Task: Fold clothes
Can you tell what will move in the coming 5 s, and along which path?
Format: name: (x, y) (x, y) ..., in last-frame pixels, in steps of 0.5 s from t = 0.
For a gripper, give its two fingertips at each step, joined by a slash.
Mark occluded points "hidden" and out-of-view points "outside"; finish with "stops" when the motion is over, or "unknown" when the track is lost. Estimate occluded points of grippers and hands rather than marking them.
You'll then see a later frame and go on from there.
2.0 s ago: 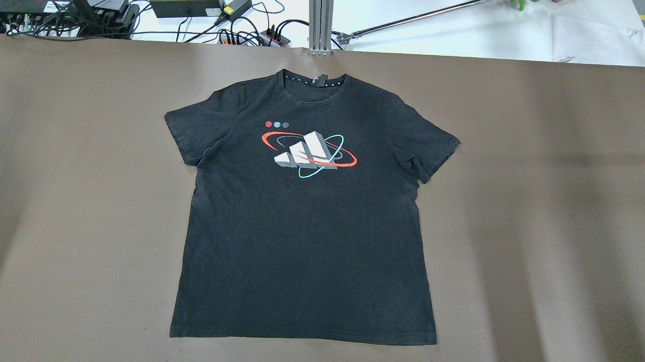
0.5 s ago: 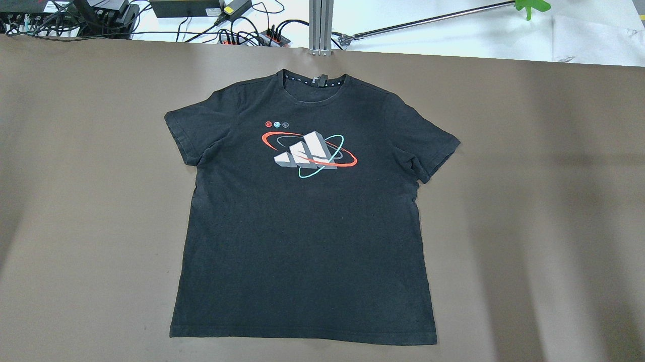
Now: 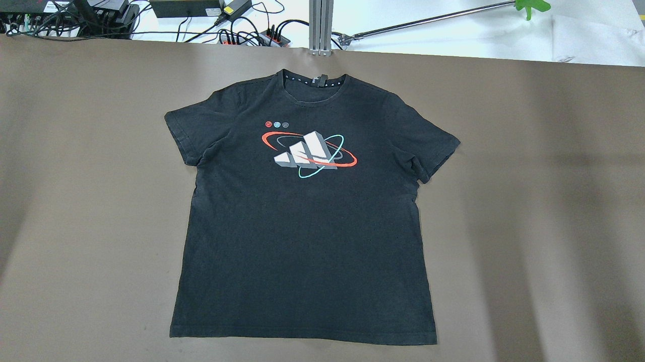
robot's left gripper: outside outside outside outside (57, 63)/(89, 76) (127, 88)/(155, 96) (151, 105)/(178, 112) (161, 113)/(182, 119) (168, 117)/(179, 120) (172, 111)/(173, 111) (197, 94)/(198, 94)
robot's right gripper: outside outside outside (635, 131)/outside (526, 133)/(562, 124) (478, 136)/(512, 131) (473, 139)/(506, 133) stops

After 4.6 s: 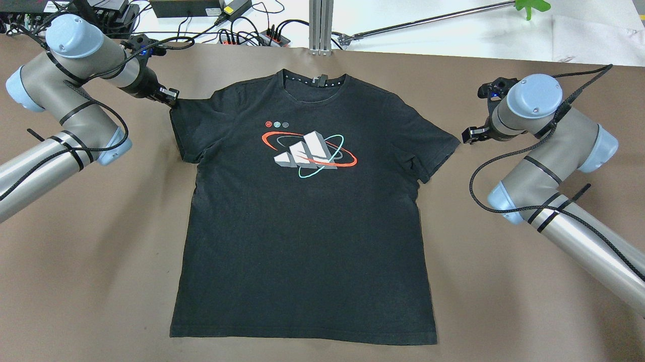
robot's left gripper: (176, 107)/(176, 107) (215, 90)/(215, 90) (276, 114)/(276, 114) (286, 127)/(288, 127) (274, 122)/(302, 120) stops
robot's right gripper: (472, 141)/(505, 136) (473, 142)/(506, 137) (472, 144)/(505, 138) (470, 146)/(503, 140) (460, 146)/(491, 144) (449, 148)/(477, 149) (451, 149)/(468, 149) (447, 147)/(465, 146) (444, 145)/(462, 144) stops

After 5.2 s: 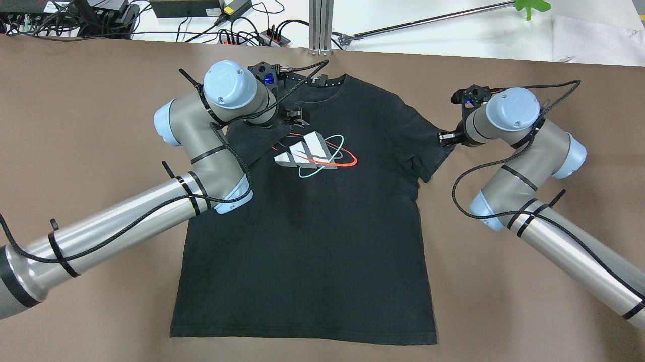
robot's left gripper: (272, 126)/(303, 125) (272, 126)/(303, 125) (273, 124)/(304, 123) (258, 113)/(289, 112) (239, 105)/(269, 105) (236, 102)/(266, 103) (236, 101)/(266, 103) (240, 100)/(272, 98) (216, 160)/(247, 153) (190, 259)/(222, 248) (172, 327)/(204, 316)
robot's right gripper: (445, 145)/(463, 142) (449, 145)/(460, 143) (453, 141)/(453, 141) (434, 120)/(434, 120) (374, 115)/(374, 115) (338, 127)/(338, 127) (337, 128)/(346, 130) (335, 133)/(368, 137) (364, 191)/(398, 200) (384, 265)/(419, 280) (399, 322)/(431, 339)

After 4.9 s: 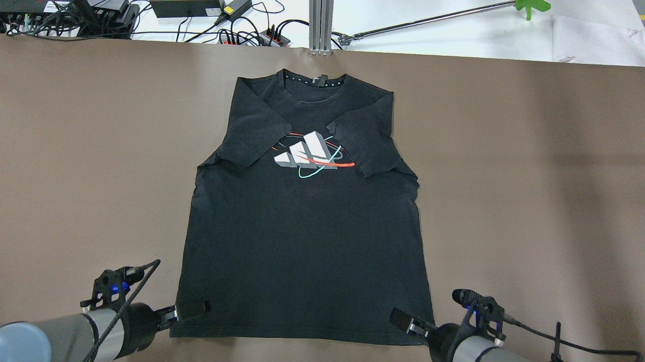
robot's left gripper: (178, 316)/(210, 304) (157, 341)/(190, 330) (157, 342)/(189, 331) (162, 341)/(193, 331) (167, 338)/(195, 329) (169, 335)/(193, 327) (171, 329)/(191, 322) (180, 325)/(186, 323) stops
robot's right gripper: (393, 311)/(426, 329) (410, 329)/(440, 349) (411, 329)/(441, 348) (411, 329)/(441, 348) (411, 329)/(441, 348) (410, 329)/(440, 348) (410, 330)/(440, 348) (412, 329)/(442, 348) (420, 332)/(451, 347) (423, 334)/(447, 345) (424, 336)/(436, 341)

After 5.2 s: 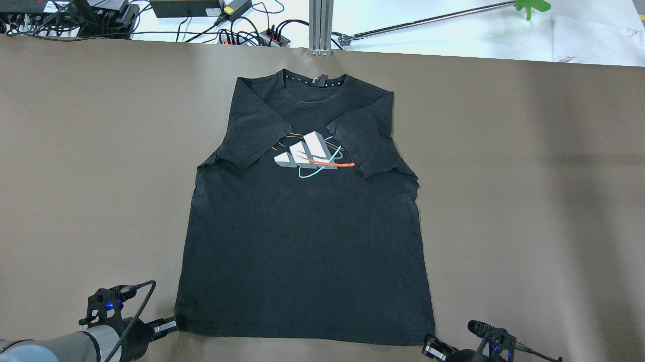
black printed t-shirt: (306, 213) (306, 211) (309, 199) (303, 227) (296, 271) (293, 273) (296, 255) (297, 247) (298, 243) stops
robot's left gripper: (183, 320)/(184, 320) (182, 303)/(183, 302) (179, 244)/(180, 244) (167, 272)/(168, 272) outside (158, 306)/(160, 305) (164, 219)/(165, 219) (177, 182)/(179, 182) (185, 173)/(186, 173) (193, 167)/(195, 166) (169, 159)/(191, 156)
robot's right gripper: (426, 337)/(432, 340) (426, 320)/(427, 320) (438, 269)/(439, 269) (446, 315)/(447, 315) outside (465, 356)/(466, 356) (454, 252)/(455, 252) (438, 211)/(439, 212) (430, 192)/(431, 192) (427, 187)/(428, 187) (415, 175)/(446, 178)

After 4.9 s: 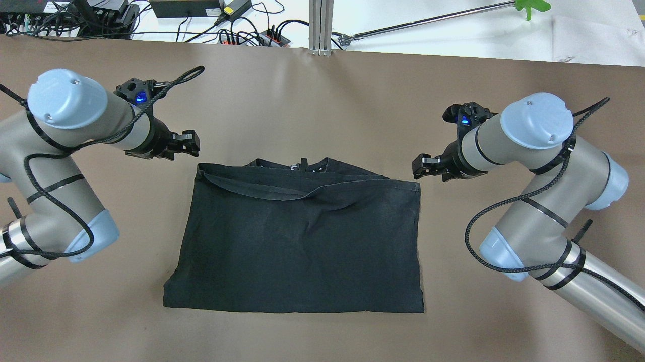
black printed t-shirt: (300, 239) (300, 239) (300, 239) (300, 239) (301, 240) (301, 240) (301, 240) (301, 240) (300, 240) (293, 232) (284, 223)
robot's left gripper: (178, 156)/(195, 154) (138, 206)/(173, 204) (141, 260)/(174, 263) (155, 274)/(185, 278) (169, 286)/(199, 290) (168, 281)/(198, 284) (165, 279)/(195, 282) (170, 294)/(199, 299) (180, 298)/(194, 301) (159, 270)/(160, 270) (167, 180)/(168, 180)

